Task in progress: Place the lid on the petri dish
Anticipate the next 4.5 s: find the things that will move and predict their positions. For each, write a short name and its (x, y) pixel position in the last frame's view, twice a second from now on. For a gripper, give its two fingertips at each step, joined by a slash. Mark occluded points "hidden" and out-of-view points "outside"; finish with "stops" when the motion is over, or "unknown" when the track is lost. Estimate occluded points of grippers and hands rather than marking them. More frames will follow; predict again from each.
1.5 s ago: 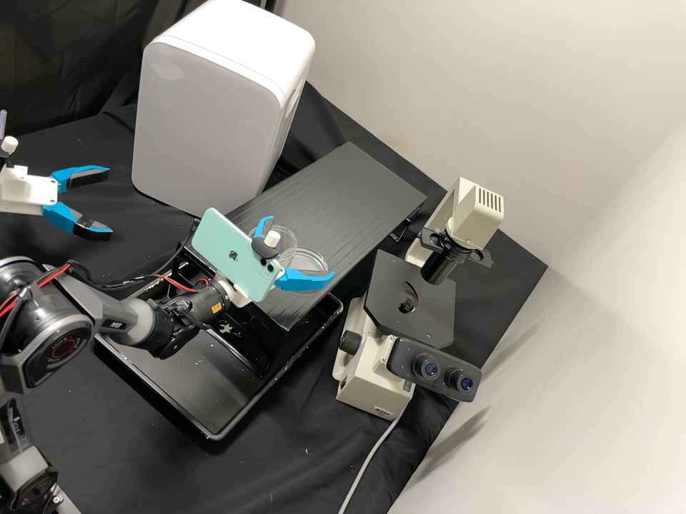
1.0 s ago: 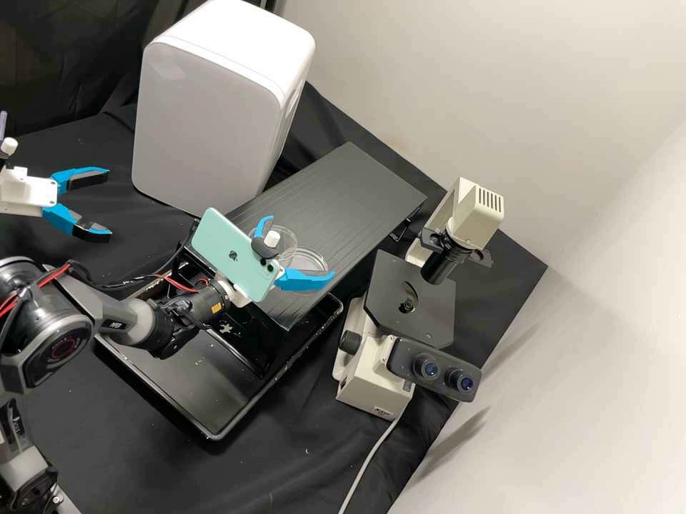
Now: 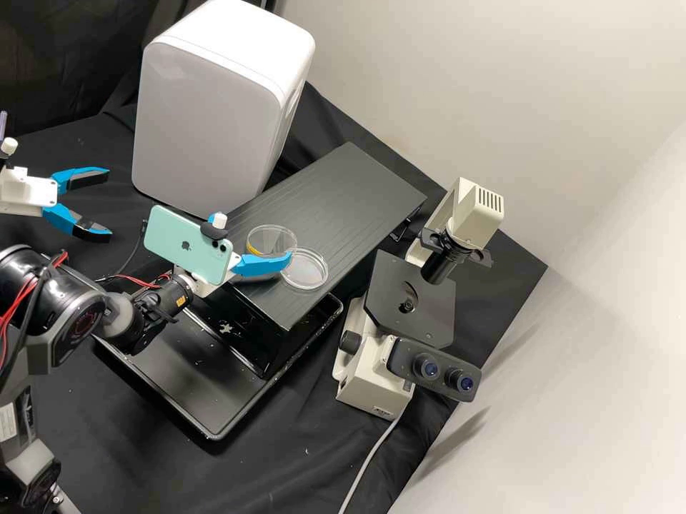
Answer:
clear petri dish lid with yellow tape: (271, 242) (271, 242) (271, 242) (271, 242) (272, 242) (277, 244) (280, 246) (290, 254) (299, 261) (307, 267)
robot's right gripper: (286, 256)/(217, 216) (295, 261)/(227, 219) (298, 257)/(253, 228) (298, 256)/(253, 227) (299, 256)/(254, 226) (309, 267)/(265, 232) (324, 288)/(285, 246) (322, 285)/(283, 243) (320, 292)/(261, 233) (315, 297)/(256, 239)

